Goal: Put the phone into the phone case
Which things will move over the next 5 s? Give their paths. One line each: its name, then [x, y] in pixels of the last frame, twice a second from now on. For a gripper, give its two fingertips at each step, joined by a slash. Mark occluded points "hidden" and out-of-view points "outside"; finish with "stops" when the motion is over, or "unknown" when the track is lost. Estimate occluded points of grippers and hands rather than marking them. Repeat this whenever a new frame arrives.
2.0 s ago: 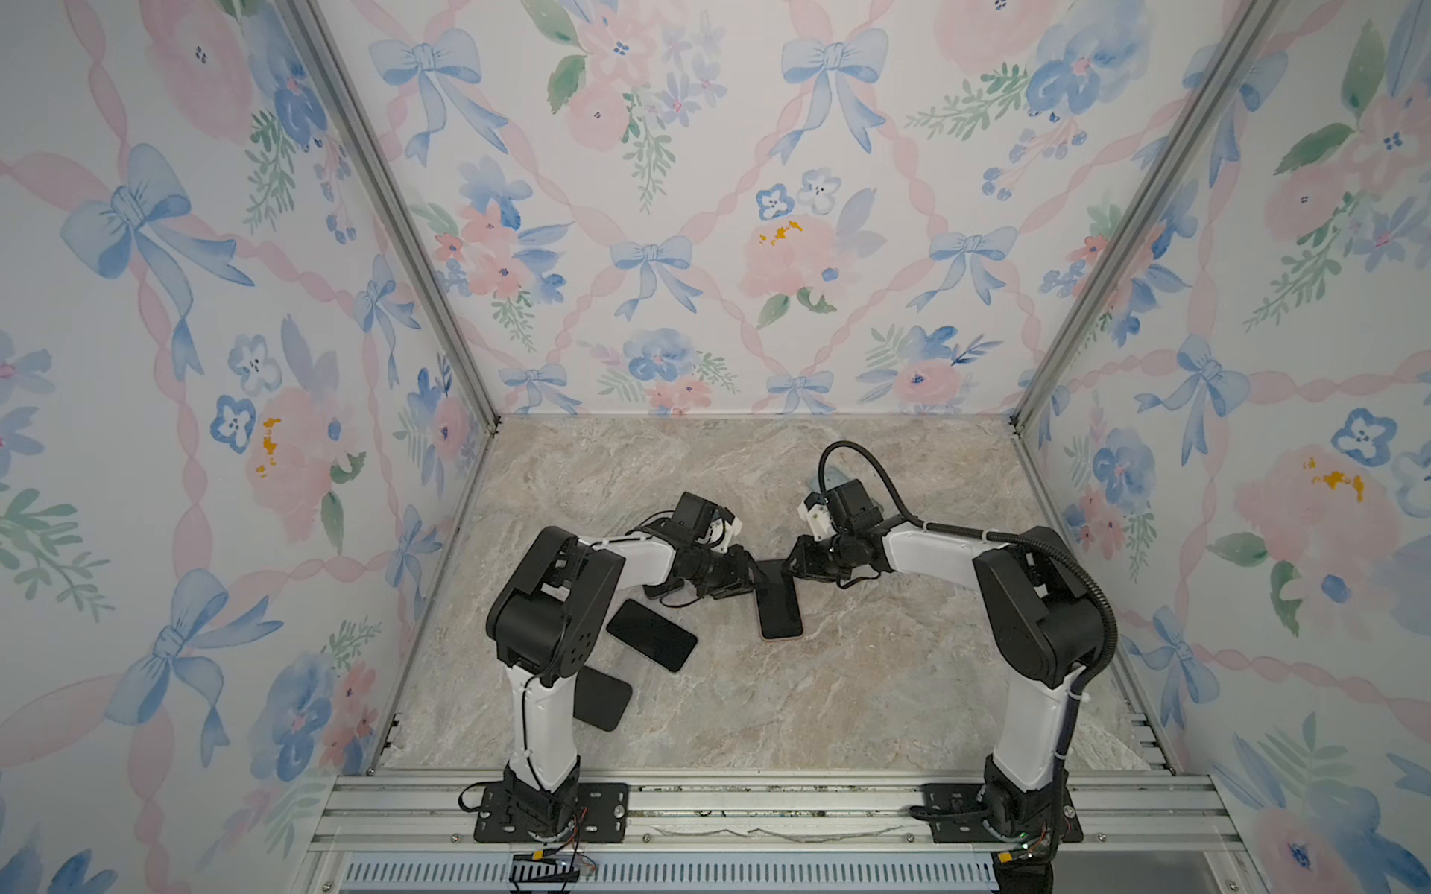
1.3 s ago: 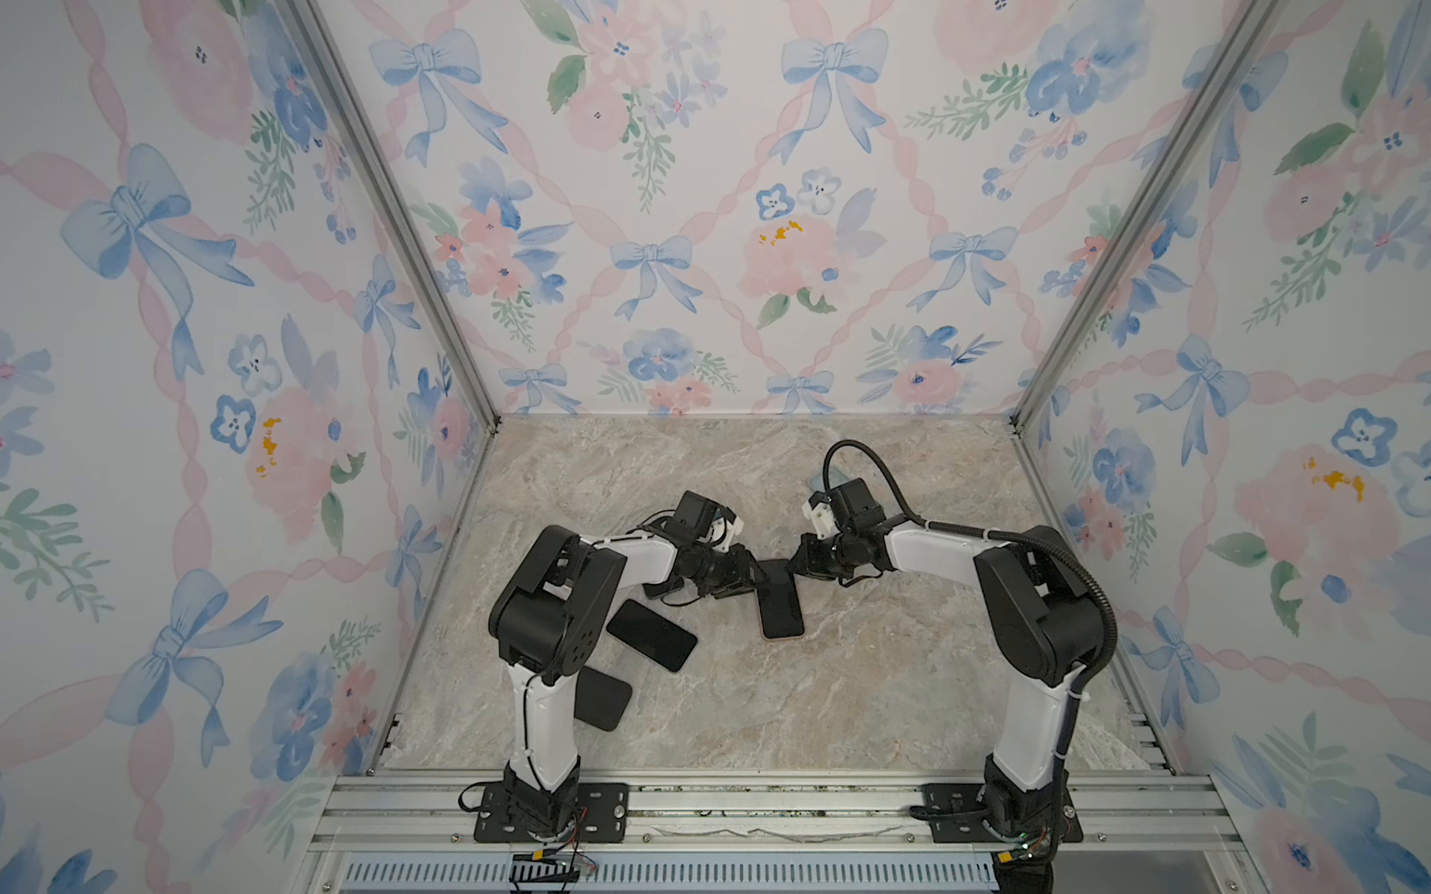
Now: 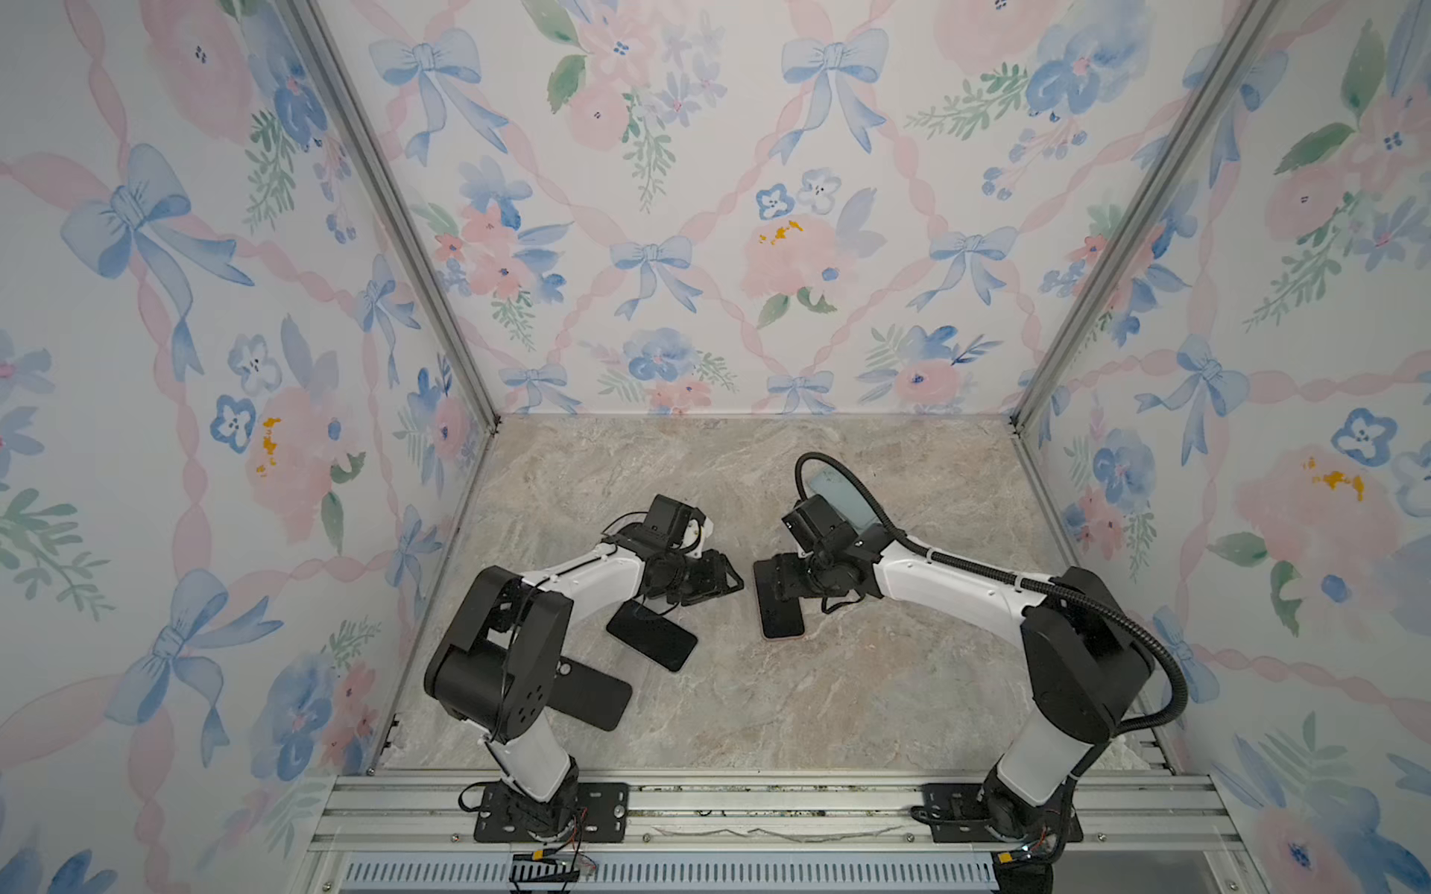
black phone in pale case: [776, 599] [776, 599] [776, 599] [780, 599] [780, 563] [776, 516] [769, 500] stops
robot's left gripper: [722, 592]/[743, 586] [688, 601]/[726, 591] [685, 604]/[724, 594] [684, 604]/[723, 594] [683, 594]/[721, 583] [685, 574]/[722, 562] [682, 573]/[718, 561] [675, 580]/[713, 566] [674, 583]/[712, 569] [650, 577]/[684, 562] [625, 586]/[662, 566]
robot's right gripper: [774, 581]/[810, 579] [756, 599]/[805, 592] [754, 605]/[801, 599] [759, 606]/[798, 601] [761, 569]/[800, 563] [759, 517]/[795, 514] [754, 496]/[788, 495] [749, 502]/[783, 502] [744, 502]/[785, 502] [729, 506]/[772, 501] [677, 557]/[719, 542]

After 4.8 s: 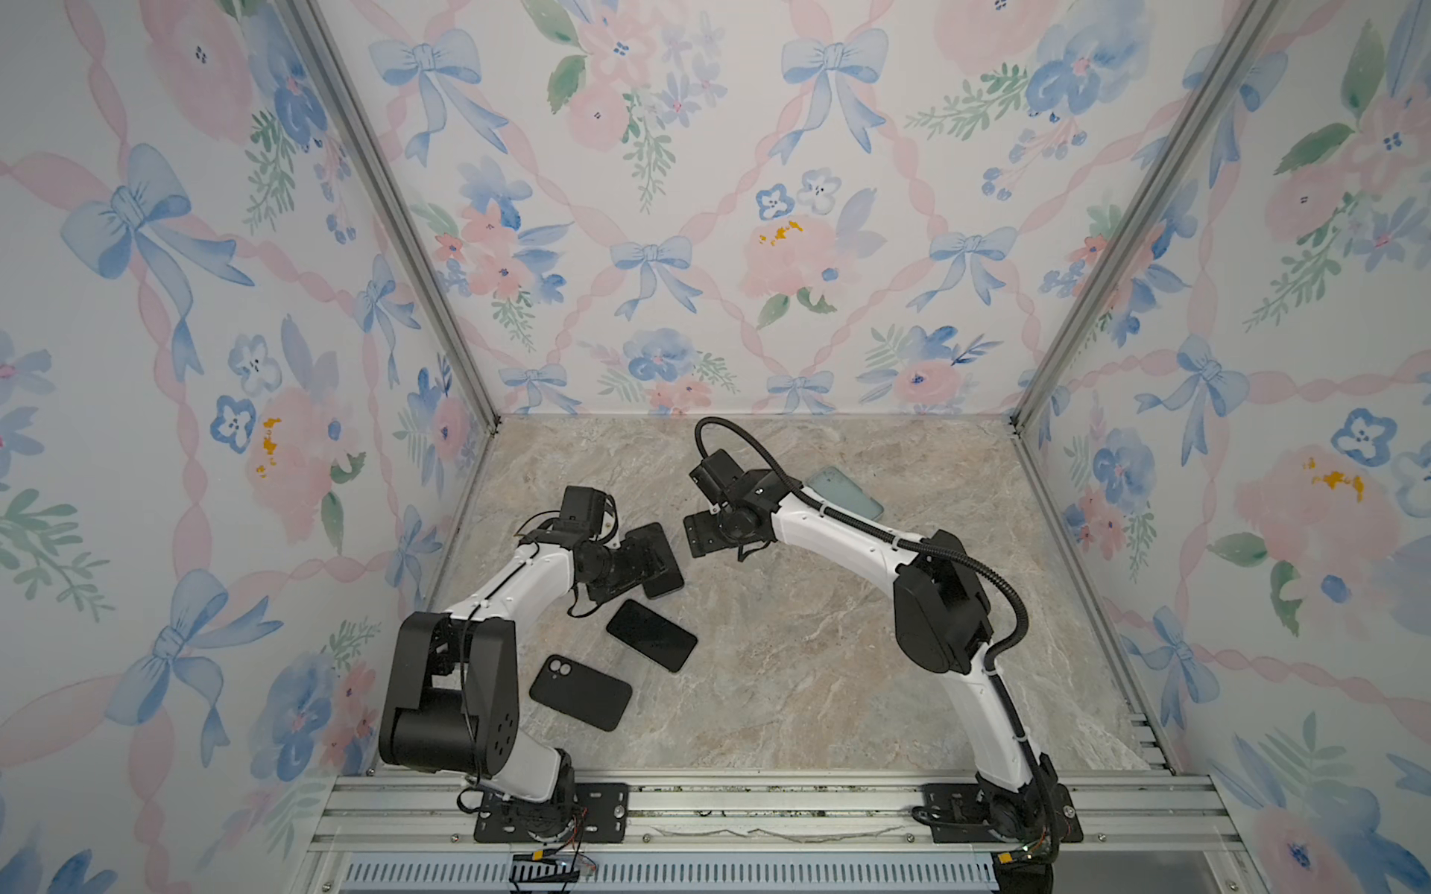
black phone: [653, 559] [653, 559] [653, 559] [653, 559] [653, 559] [653, 559] [653, 559] [655, 559] [668, 562] [679, 563] [687, 563]
robot's left gripper: [631, 585]/[665, 567] [607, 590]/[645, 567] [592, 591]/[630, 566] [589, 595]/[629, 568] [588, 597]/[628, 570] [585, 595]/[625, 569] [568, 586]/[602, 556] [570, 587]/[603, 556] [583, 585]/[613, 556] [631, 572]/[650, 545] [659, 542]/[670, 521]
robot's right gripper: [692, 539]/[735, 528] [665, 570]/[708, 554] [649, 581]/[691, 564] [644, 584]/[686, 565] [642, 587]/[685, 567] [639, 587]/[682, 568] [627, 596]/[670, 574] [638, 595]/[674, 576] [651, 594]/[684, 577] [682, 597]/[715, 584] [682, 592]/[715, 580]

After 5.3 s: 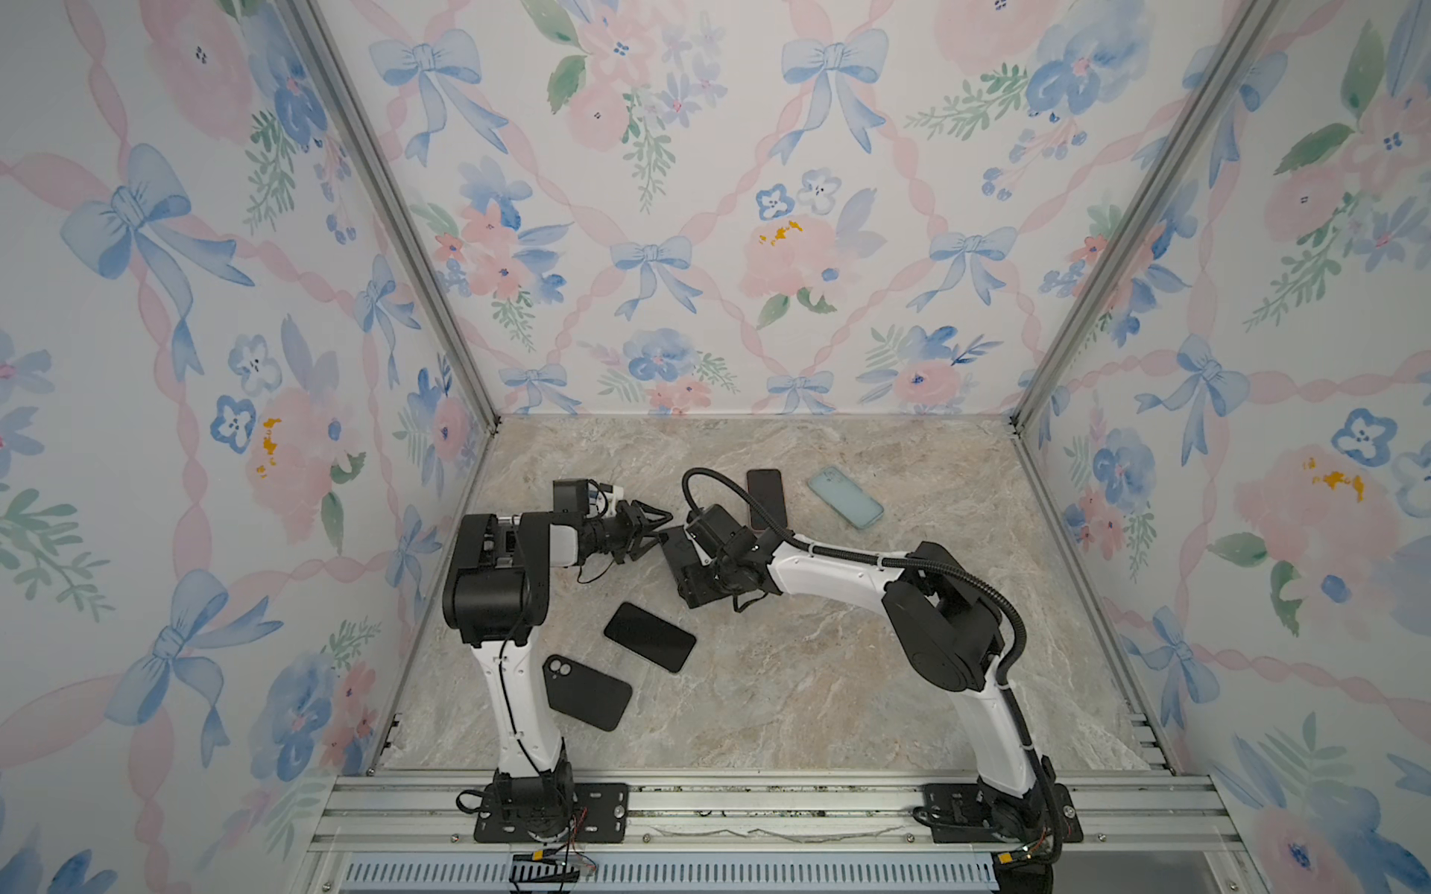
black phone: [689, 561] [690, 559] [692, 557] [696, 554] [714, 545] [740, 530] [761, 516] [766, 514] stops
robot's left gripper: [664, 536]/[671, 518] [669, 539]/[674, 529] [675, 540]/[678, 534] [680, 540]/[682, 535] [695, 540]/[696, 538] [722, 514]/[722, 512] [735, 502]/[735, 500] stops
robot's right gripper: [682, 589]/[715, 578] [682, 587]/[714, 576] [682, 586]/[715, 576] [690, 575]/[732, 567] [704, 544]/[747, 544] [767, 536]/[798, 552] [803, 529]/[816, 553] [801, 519]/[802, 540] [799, 524]/[800, 543] [798, 526]/[799, 538] [795, 522]/[796, 526]

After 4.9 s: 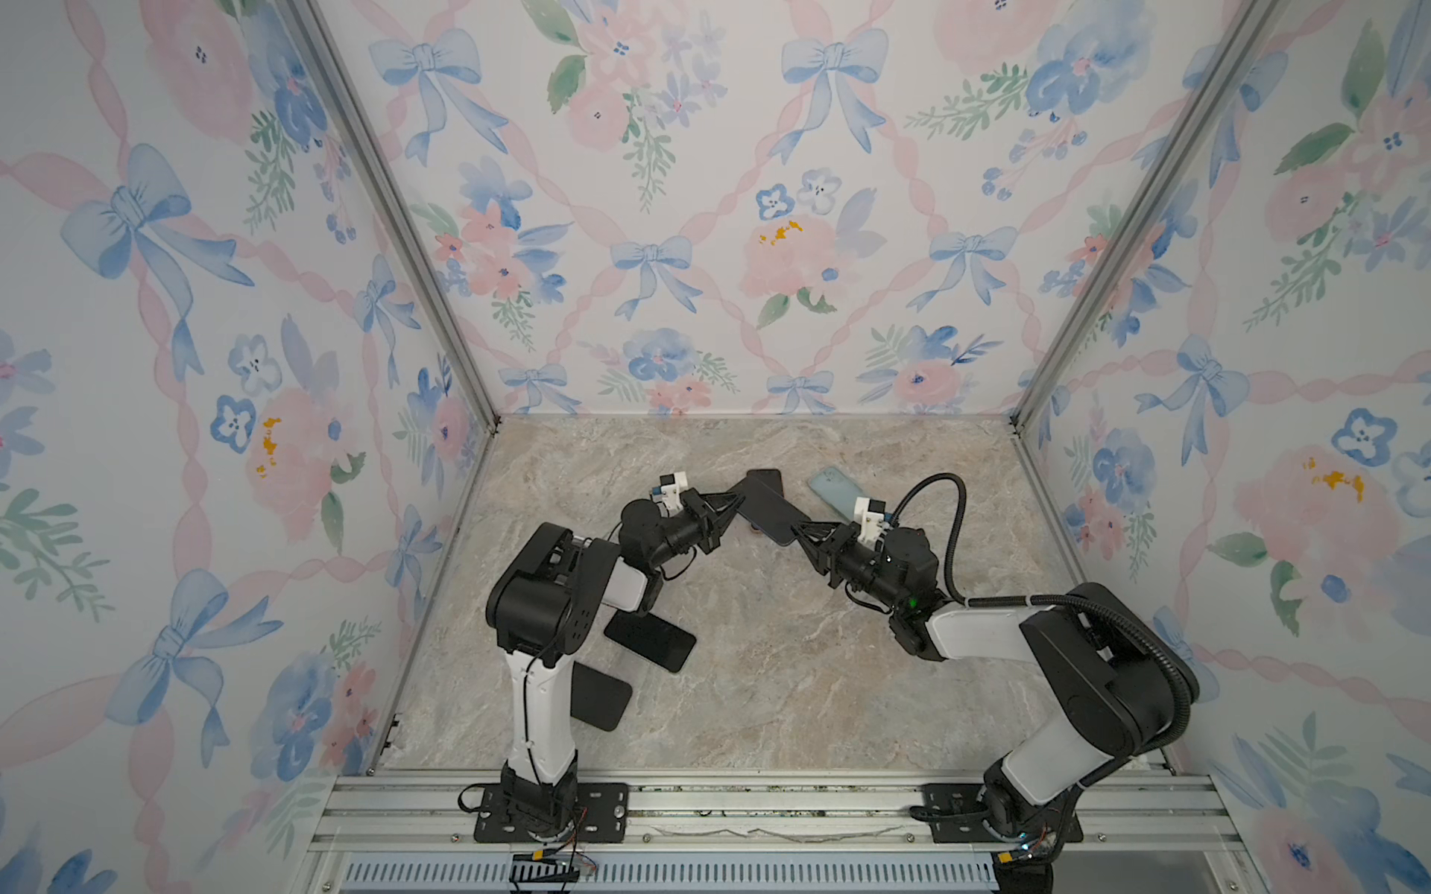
black phone: [771, 512] [788, 507] [835, 496] [910, 493] [933, 510] [936, 521] [935, 524] [926, 530] [913, 537] [894, 543] [883, 543]
light blue phone case: [845, 496] [845, 496] [845, 496] [845, 496] [845, 496] [845, 498] [843, 502] [839, 520] [833, 549] [827, 572] [825, 574]
robot's left gripper: [746, 499]/[745, 497] [750, 503]/[750, 496] [766, 498]/[771, 488] [826, 499]/[842, 492] [828, 512]/[849, 508] [849, 498]/[868, 494] [843, 507]/[862, 504] [836, 528]/[853, 526] [834, 566]/[850, 565] [821, 596]/[840, 594] [788, 554]/[808, 550]
robot's right gripper: [795, 522]/[796, 527] [800, 521]/[800, 524] [859, 505]/[859, 508] [938, 503]/[938, 506] [957, 527]/[957, 530] [961, 535]/[962, 538] [957, 538]/[958, 541] [953, 539]/[954, 542] [937, 546]/[938, 549] [914, 548]/[916, 551] [899, 547]/[902, 549]

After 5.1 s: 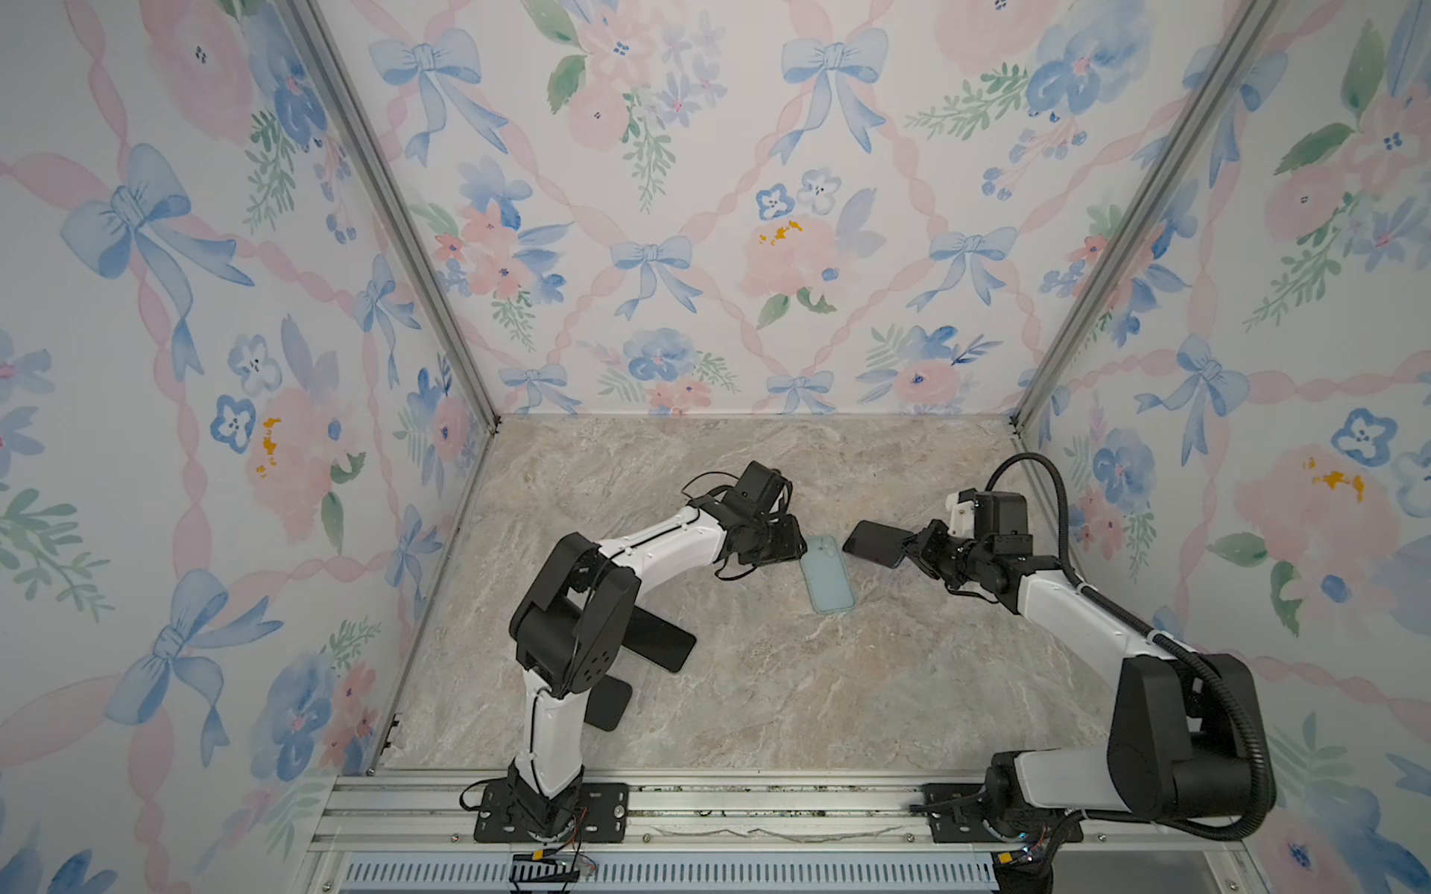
black phone: [881, 543] [842, 547] [826, 548] [825, 561] [812, 582] [801, 585] [793, 582] [788, 581] stops
light blue phone case: [825, 574] [807, 587] [795, 596] [794, 597] [794, 597] [794, 597] [793, 596] stops
robot's left gripper: [786, 552]/[806, 549] [760, 541]/[780, 536] [738, 557]/[758, 552] [741, 566]/[764, 561] [740, 564]/[766, 555] [746, 571]/[770, 562] [749, 572]/[772, 563] [752, 574]/[775, 565] [750, 576]/[772, 567] [742, 589]/[765, 580] [740, 595]/[764, 587]
robot's right gripper: [898, 544]/[900, 546] [865, 542]/[868, 544] [847, 545]/[849, 547] [852, 567]/[854, 569] [838, 579]/[840, 582] [829, 582]/[831, 585] [824, 582]/[825, 584] [820, 581]/[821, 583] [817, 582]/[818, 584] stops

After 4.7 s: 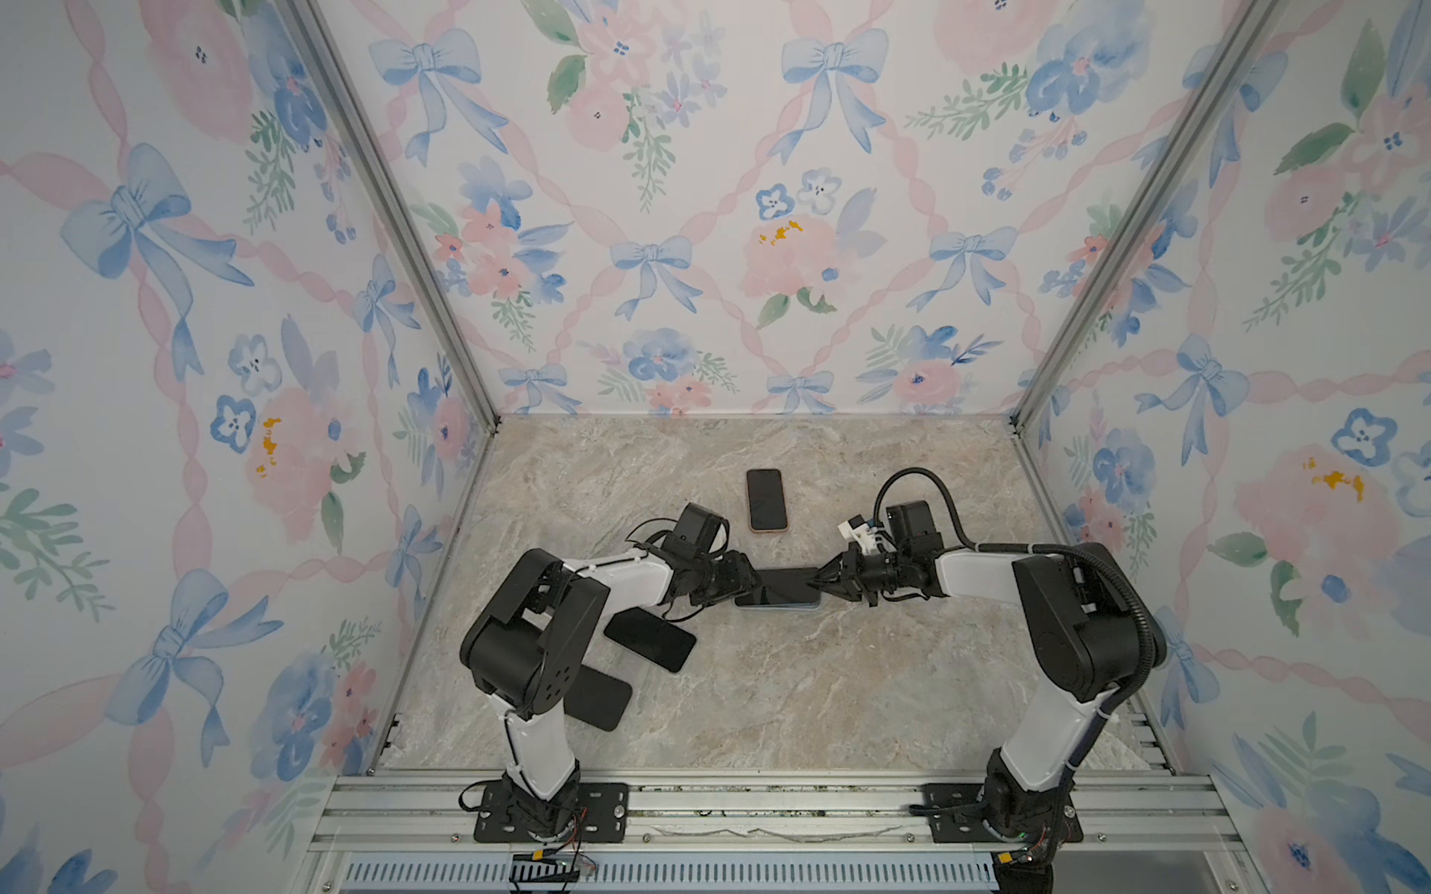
black phone: [778, 586] [786, 591] [793, 596] stops
light blue phone case: [778, 588] [786, 594] [793, 600] stops
robot's left gripper: [739, 592]/[763, 584] [744, 600]/[768, 592] [749, 611]/[770, 604] [744, 618]/[762, 611] [744, 618]/[759, 613] [753, 608]/[769, 603] stops
robot's right gripper: [807, 582]/[809, 585] [812, 586]/[818, 591] [812, 588]/[829, 598] [812, 593]/[839, 600] [811, 596]/[850, 598] [829, 591]/[857, 591] [837, 602]/[855, 602] [837, 605]/[849, 605] stops

